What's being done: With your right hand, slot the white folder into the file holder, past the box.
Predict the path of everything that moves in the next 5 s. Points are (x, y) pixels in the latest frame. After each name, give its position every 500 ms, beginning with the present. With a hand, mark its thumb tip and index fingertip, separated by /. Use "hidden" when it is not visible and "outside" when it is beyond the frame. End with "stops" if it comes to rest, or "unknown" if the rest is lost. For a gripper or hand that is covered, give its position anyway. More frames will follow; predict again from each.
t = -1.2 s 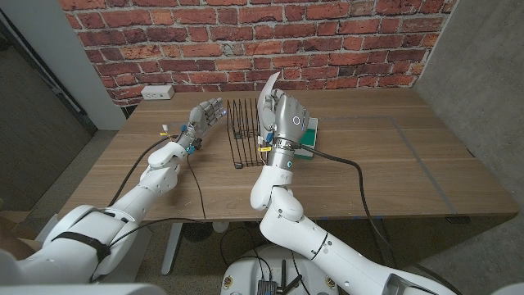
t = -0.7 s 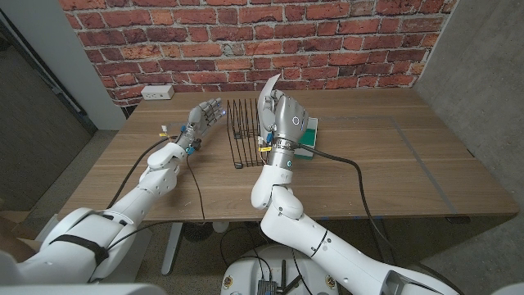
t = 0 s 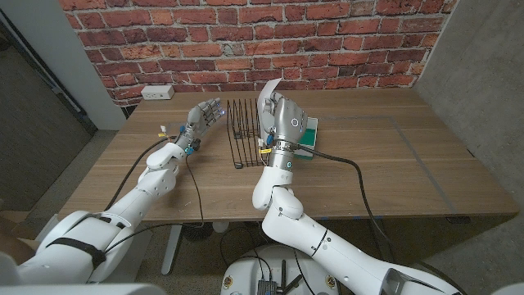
white folder: (265, 119) (265, 120) (265, 122) (265, 124) (264, 129) stops
right robot hand: (266, 101)/(273, 94) (266, 103)/(273, 96) (265, 105)/(273, 99) (264, 107)/(273, 102) (260, 107)/(271, 102) (252, 105)/(272, 95) (248, 101)/(271, 90) (246, 99)/(273, 88) (252, 96)/(276, 87) (264, 93)/(285, 85) (282, 89)/(300, 83)

